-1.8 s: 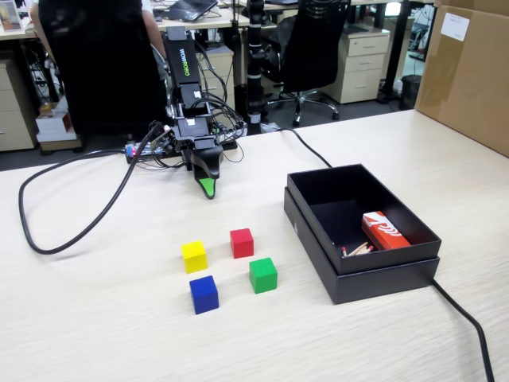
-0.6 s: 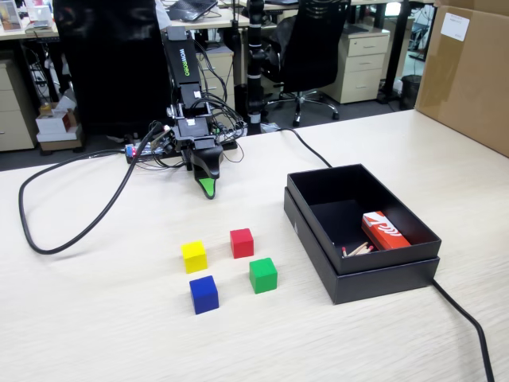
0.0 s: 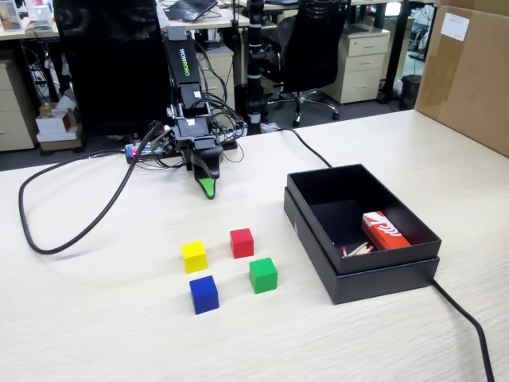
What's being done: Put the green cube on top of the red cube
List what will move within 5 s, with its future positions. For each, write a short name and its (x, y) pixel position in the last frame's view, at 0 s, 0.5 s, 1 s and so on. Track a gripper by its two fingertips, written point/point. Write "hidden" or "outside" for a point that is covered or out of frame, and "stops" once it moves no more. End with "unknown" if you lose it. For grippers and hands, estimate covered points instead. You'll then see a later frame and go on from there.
green cube: (263, 275) (263, 275) (263, 275) (263, 275) (263, 275) (263, 275) (263, 275) (263, 275) (260, 271) (258, 244) (245, 209)
black robot gripper: (211, 197)/(216, 177) (211, 197)/(216, 177) (215, 188)/(220, 173) (219, 179)/(225, 169) (240, 200)/(251, 197) (257, 241)/(272, 246) (260, 261)/(274, 272) (259, 268)/(272, 283) (259, 268)/(270, 281) (258, 244)/(267, 255) (245, 212)/(252, 220)

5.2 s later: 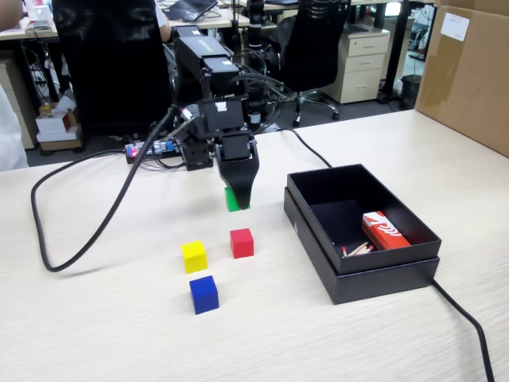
green cube: (237, 197) (235, 214) (238, 219) (239, 223) (241, 227) stops
black robot gripper: (238, 201)/(243, 208) (236, 216)/(242, 225) (239, 221)/(244, 230) (240, 225)/(245, 234) (241, 226)/(249, 233) (239, 209)/(248, 210) (219, 177)/(221, 168) (207, 178)/(210, 173) (206, 184)/(210, 177) (208, 189)/(211, 179) (210, 194)/(212, 180)

